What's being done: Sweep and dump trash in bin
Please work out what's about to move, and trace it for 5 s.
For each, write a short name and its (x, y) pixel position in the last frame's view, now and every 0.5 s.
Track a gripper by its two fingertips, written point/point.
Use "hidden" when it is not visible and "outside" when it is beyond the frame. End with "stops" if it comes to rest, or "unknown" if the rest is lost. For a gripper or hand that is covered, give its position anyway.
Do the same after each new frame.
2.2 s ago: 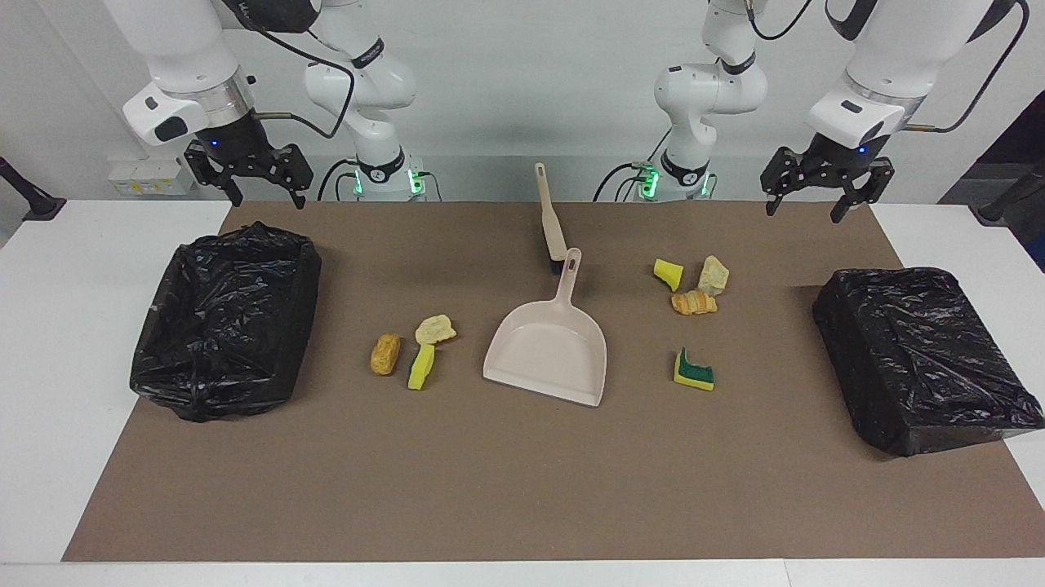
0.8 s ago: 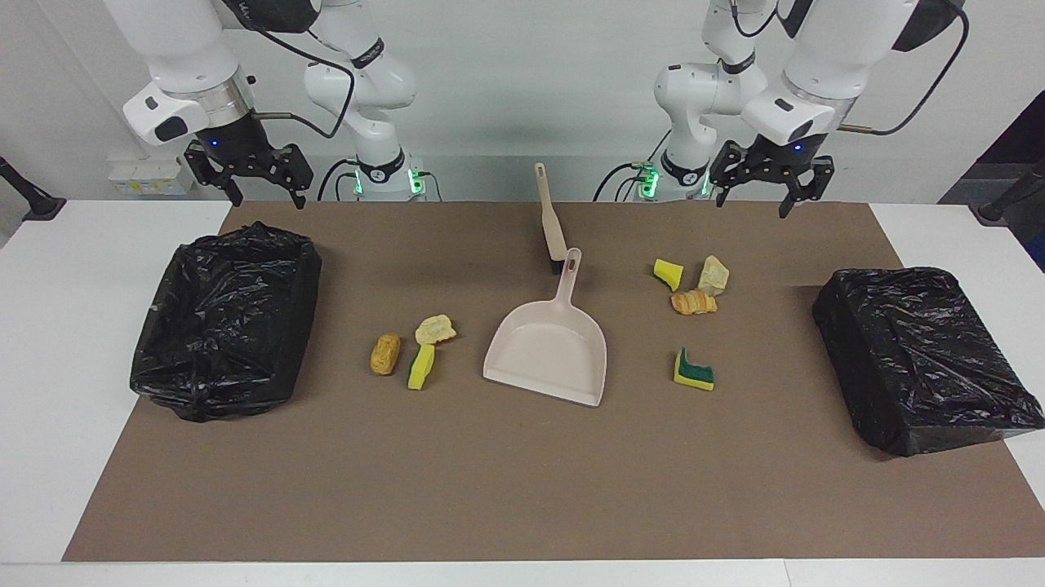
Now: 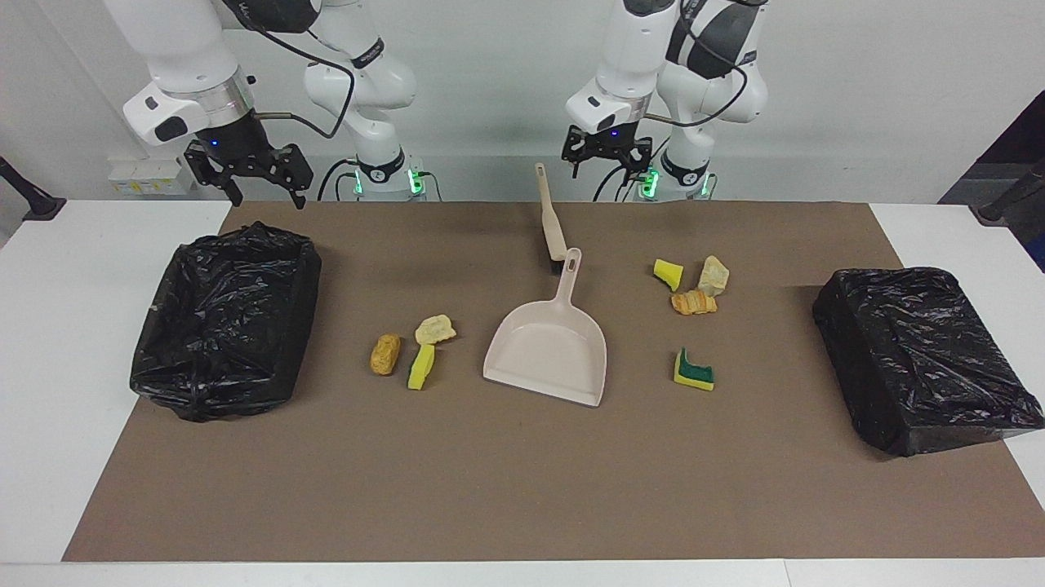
beige hand brush: (550, 220) (550, 220) (550, 220) (549, 221) (558, 223) (606, 220) (677, 219) (706, 229) (690, 251) (670, 270) (673, 281)
small yellow sponge wedge: (668, 274) (668, 274) (668, 274) (668, 274) (668, 274) (668, 274) (668, 274) (668, 274) (668, 274) (658, 291) (656, 301)
pale striped bread piece: (714, 276) (714, 276) (714, 276) (714, 276) (714, 276) (714, 276) (714, 276) (714, 276) (708, 284) (693, 313) (689, 330)
golden croissant piece: (694, 302) (694, 302) (694, 302) (694, 302) (694, 302) (694, 302) (694, 302) (694, 302) (690, 309) (669, 339) (660, 345)
robot's left gripper: (579, 176)/(626, 184) (537, 192)/(577, 195) (524, 192)/(561, 193) (531, 197)/(558, 197) (541, 198)/(551, 198) (594, 189)/(605, 187) (656, 186)/(666, 181) (677, 195)/(686, 188) (656, 232)/(663, 225) (632, 253)/(639, 245) (637, 264)/(645, 257)
robot's right gripper: (240, 202)/(298, 205) (240, 202)/(298, 205) (240, 202)/(298, 205) (240, 202)/(298, 205) (243, 206)/(301, 208) (335, 247)/(390, 246) (439, 276)/(489, 281) (526, 281)/(571, 290) (547, 280)/(581, 288) (549, 279)/(563, 281) (486, 284)/(501, 279)

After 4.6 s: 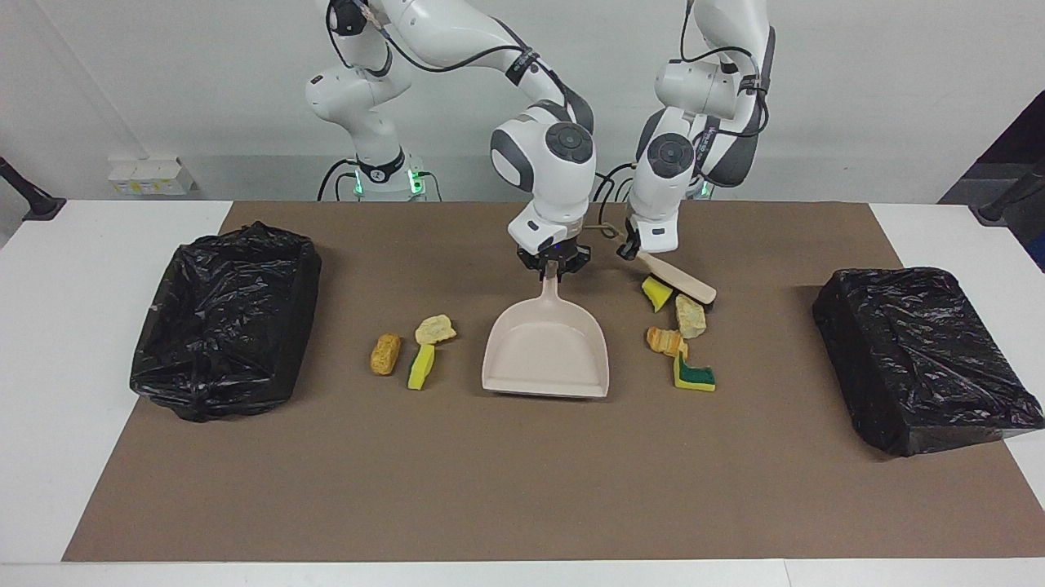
beige dustpan: (545, 341) (534, 345) (522, 329) (515, 312) stops
beige hand brush: (668, 272) (673, 282) (665, 294) (642, 299) (584, 282) (581, 279) (649, 323) (711, 366) (681, 373) (633, 362) (580, 307)
small yellow sponge wedge: (656, 293) (656, 302) (644, 301) (620, 296) (569, 288) (548, 286) (552, 302) (552, 302) (552, 302) (552, 302) (535, 289)
pale striped bread piece: (691, 316) (689, 332) (665, 343) (630, 350) (580, 344) (570, 337) (585, 355) (585, 355) (585, 355) (579, 353) (543, 329)
golden croissant piece: (666, 342) (659, 345) (635, 348) (602, 351) (561, 354) (557, 352) (557, 349) (557, 349) (557, 349) (553, 347) (528, 336)
green and yellow sponge: (692, 373) (690, 376) (678, 383) (668, 390) (668, 390) (668, 390) (668, 390) (668, 390) (646, 381) (611, 364) (555, 317)
robot's left gripper: (631, 257)/(637, 249) (640, 264)/(648, 257) (658, 268)/(669, 265) (634, 267)/(645, 266) (571, 247)/(582, 248) (574, 242)/(586, 244) (641, 282)/(653, 283) (715, 325)/(728, 328) (705, 350)/(718, 353) (644, 330)/(655, 334) (587, 271)/(598, 275)
robot's right gripper: (543, 279)/(558, 280) (482, 286)/(496, 280) (461, 297)/(470, 286) (450, 293)/(454, 281) (460, 292)/(463, 280) stops

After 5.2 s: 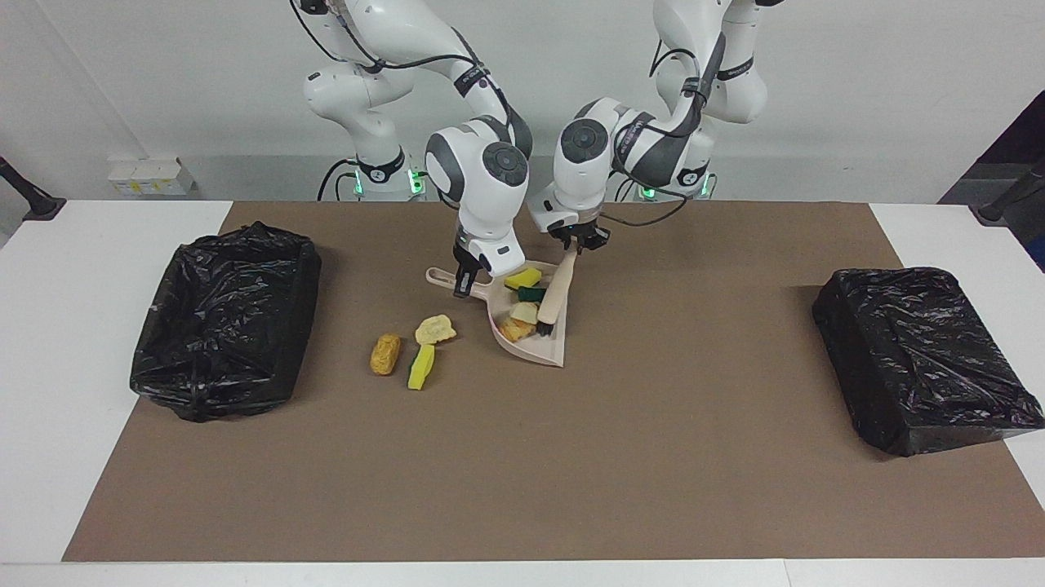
beige dustpan: (519, 310) (522, 321) (522, 321) (517, 323) (518, 318) (517, 316) (515, 316) (505, 315) (479, 312) (431, 308) (320, 299)
beige hand brush: (558, 284) (573, 271) (579, 257) (601, 246) (630, 276) (575, 276) (556, 260) (555, 239) (545, 207) (535, 188) (532, 202)
small yellow sponge wedge: (522, 279) (526, 295) (527, 295) (521, 297) (519, 292) (516, 291) (506, 293) (495, 292) (471, 287) (423, 282) (315, 273)
pale striped bread piece: (526, 315) (545, 327) (591, 325) (603, 323) (597, 321) (559, 311) (538, 300) (530, 297) (512, 293) (470, 288) (366, 279)
golden croissant piece: (516, 329) (521, 342) (524, 344) (518, 346) (519, 341) (518, 339) (518, 339) (508, 338) (484, 336) (434, 334) (320, 328)
green and yellow sponge: (532, 295) (545, 301) (547, 319) (541, 320) (539, 314) (532, 311) (520, 308) (509, 305) (488, 301) (442, 297) (332, 290)
robot's left gripper: (568, 249)/(578, 253) (563, 238)/(574, 238) (565, 226)/(577, 225) (577, 208)/(588, 206) (612, 249)/(622, 246) (559, 242)/(570, 242) (534, 225)/(545, 226) (552, 214)/(563, 213) (544, 179)/(555, 177) (520, 162)/(530, 161) (519, 180)/(529, 179)
robot's right gripper: (458, 296)/(461, 284) (460, 311)/(463, 299) (460, 313)/(462, 302) (452, 317)/(454, 305) (453, 313)/(454, 301) (453, 312)/(454, 300) (452, 313)/(453, 300) (451, 313)/(452, 300) (447, 313)/(448, 300) (364, 305)/(366, 290) (235, 296)/(241, 280)

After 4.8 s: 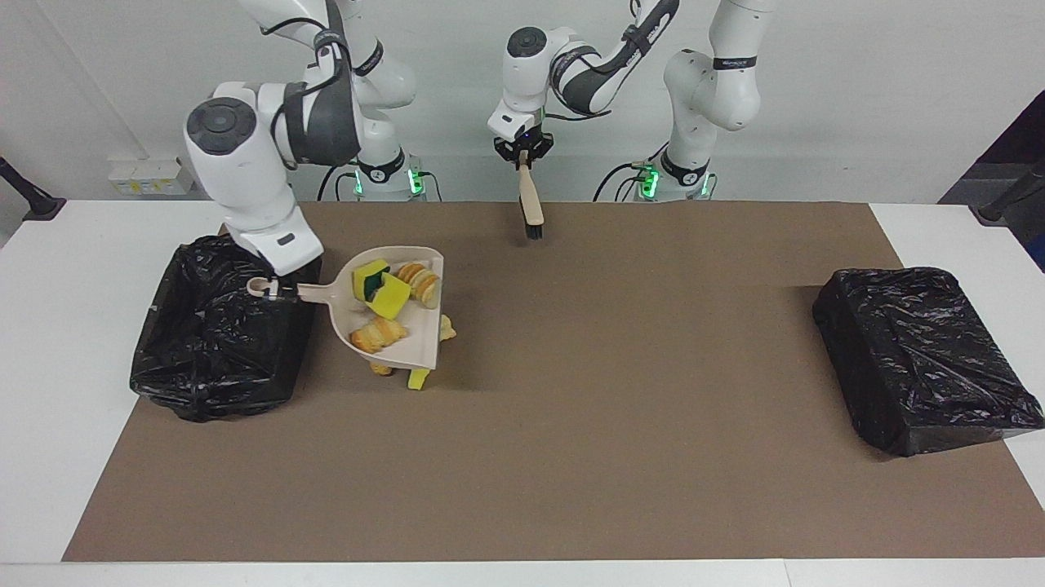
beige dustpan: (376, 305) (249, 292) (176, 290) (161, 282) (160, 255) (269, 290) (375, 324) (459, 352) (530, 366) (547, 372) (547, 372)
beige hand brush: (529, 191) (535, 216) stops
small yellow sponge wedge: (369, 279) (245, 265) (203, 275) (220, 310) (214, 318) stops
pale striped bread piece: (418, 284) (299, 273) (277, 295) (269, 287) stops
golden croissant piece: (377, 334) (246, 320) (191, 326) (233, 349) stops
green and yellow sponge: (387, 295) (262, 282) (218, 293) (250, 318) stops
robot's left gripper: (515, 168)/(525, 167) (523, 191)/(533, 190) (514, 197)/(550, 196) (536, 214)/(577, 215) (596, 215)/(643, 219) (672, 214)/(725, 220) (709, 201)/(765, 208) (719, 209)/(776, 216) stops
robot's right gripper: (294, 304)/(299, 289) (153, 282)/(160, 267) (74, 267)/(81, 252) (65, 251)/(74, 235) (59, 214)/(69, 199) (168, 241)/(182, 229) (315, 263)/(330, 255) (423, 284)/(439, 280) (517, 301)/(532, 301) (535, 309)/(555, 310) (521, 275)/(566, 276)

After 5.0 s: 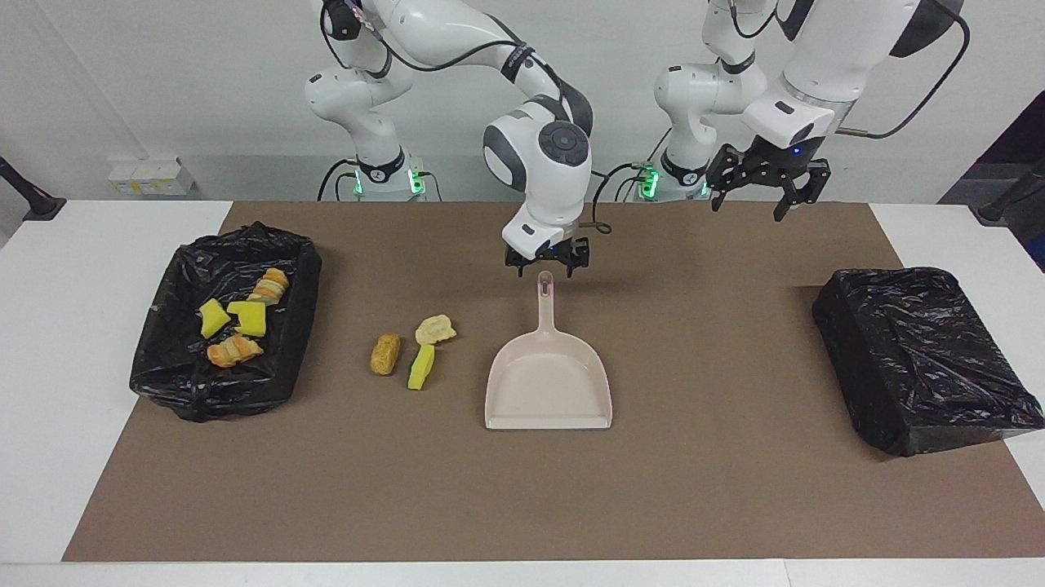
beige dustpan: (547, 372) (547, 372) (547, 372) (547, 372) (541, 371) (560, 361) (583, 348) (581, 338) (568, 331) stops
beige hand brush: (532, 210) (532, 210) (532, 210) (532, 210) (528, 212) (502, 219) (439, 246) (372, 286) (344, 320) (396, 327) (468, 311)
brown bread roll: (385, 354) (385, 354) (385, 354) (385, 354) (385, 354) (385, 354) (385, 354) (385, 354) (390, 352) (419, 344) (490, 332)
pale bread slice: (434, 329) (434, 329) (434, 329) (434, 329) (434, 329) (434, 329) (434, 329) (434, 329) (435, 329) (445, 326) (494, 305)
yellow sponge piece: (421, 367) (421, 367) (421, 367) (421, 367) (421, 367) (421, 367) (421, 367) (421, 367) (422, 367) (436, 366) (500, 361)
robot's left gripper: (719, 208)/(777, 216) (672, 230)/(728, 243) (557, 282)/(604, 293) (533, 299)/(576, 307) (535, 308)/(563, 314) (579, 301)/(594, 306) (633, 288)/(645, 297) (634, 289)/(643, 300) (623, 295)/(629, 307) stops
robot's right gripper: (521, 275)/(566, 276) (522, 221)/(563, 224) (513, 182)/(550, 184) (513, 175)/(547, 178) (524, 182)/(535, 183) (510, 185)/(520, 186) (449, 200)/(461, 201) (361, 246)/(374, 247) (333, 281)/(346, 282) (386, 291)/(398, 291) (462, 276)/(474, 276)

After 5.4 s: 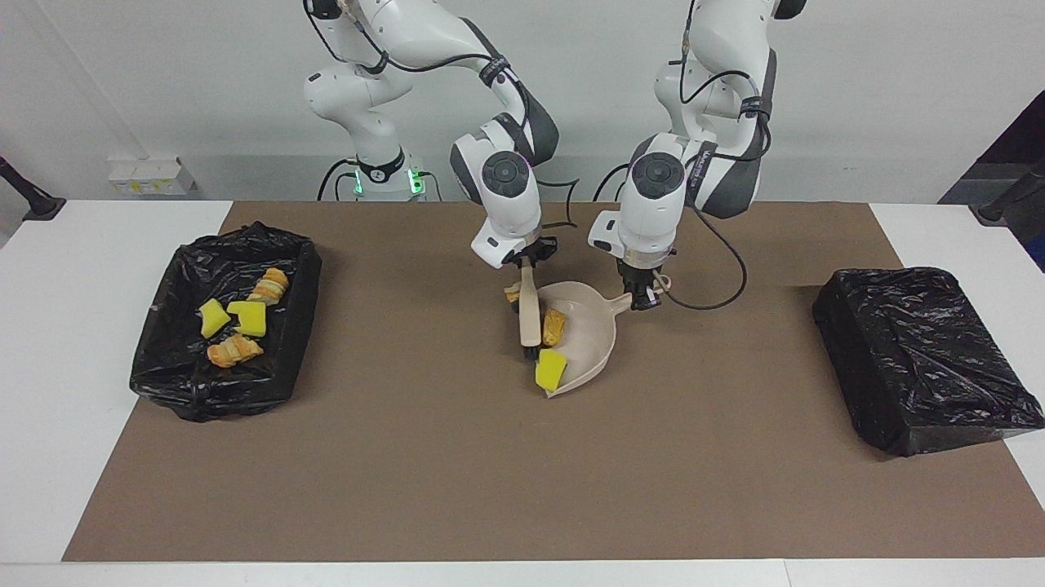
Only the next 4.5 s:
beige dustpan: (575, 333) (583, 334) (583, 329) (563, 313) (571, 311) (580, 308) (604, 321) (691, 311) (817, 296) (929, 314)
beige hand brush: (527, 302) (547, 286) (502, 282) (459, 283) (495, 276) (531, 269) (504, 262) (511, 252) (538, 235) (544, 236)
brown bread roll: (552, 328) (583, 324) (584, 320) (567, 305) (576, 303) (586, 300) (613, 311) (701, 303) (826, 285) (936, 298)
pale bread slice: (519, 297) (525, 304) (496, 312) (498, 306) (528, 304) (557, 303) (579, 314) (669, 303) (790, 288) (889, 306)
yellow sponge piece: (550, 369) (568, 373) (566, 368) (540, 349) (548, 346) (557, 342) (584, 356) (678, 348) (819, 334) (927, 349)
robot's left gripper: (629, 296)/(636, 309) (641, 300)/(647, 312) (641, 299)/(647, 311) (620, 288)/(624, 300) (624, 284)/(628, 297) (634, 283)/(639, 296) (662, 296)/(667, 309) (748, 289)/(755, 303) (883, 262)/(895, 276) (1025, 265)/(1041, 277)
robot's right gripper: (519, 266)/(530, 265) (537, 245)/(549, 243) (492, 241)/(504, 239) (452, 243)/(463, 243) (513, 238)/(523, 236) (523, 231)/(534, 229) (490, 223)/(501, 222) (499, 215)/(510, 214) (530, 201)/(541, 201) (535, 208)/(546, 208)

